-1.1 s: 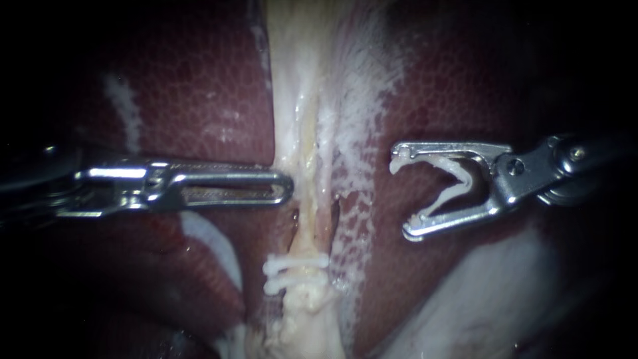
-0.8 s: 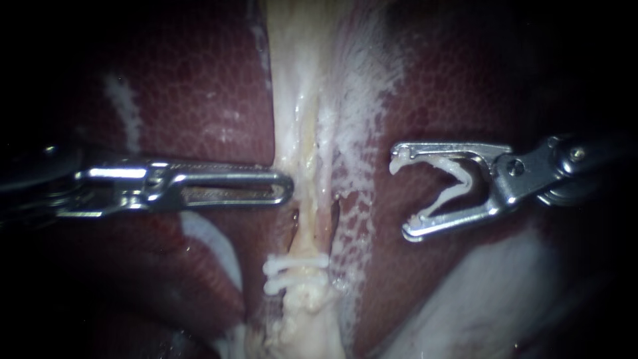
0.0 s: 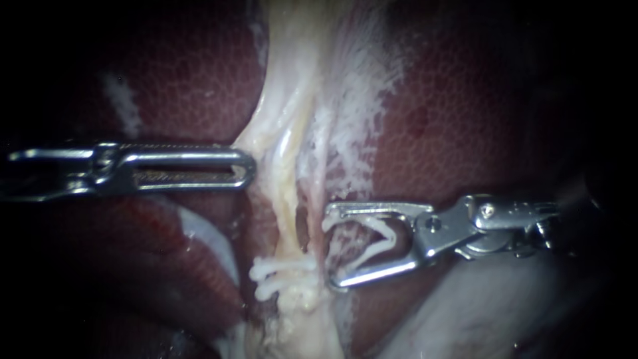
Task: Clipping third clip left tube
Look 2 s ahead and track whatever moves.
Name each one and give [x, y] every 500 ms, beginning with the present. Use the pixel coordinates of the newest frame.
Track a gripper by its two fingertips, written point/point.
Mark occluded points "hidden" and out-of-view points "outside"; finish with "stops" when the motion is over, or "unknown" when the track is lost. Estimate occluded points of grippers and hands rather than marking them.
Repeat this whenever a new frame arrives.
white plastic clip: [360, 242] [323, 239] [302, 259] [290, 239] [278, 218]
right gripper: [327, 209]/[330, 284] [288, 204]/[295, 277] [269, 226]/[276, 301] [257, 209]/[262, 278] [245, 191]/[247, 256]

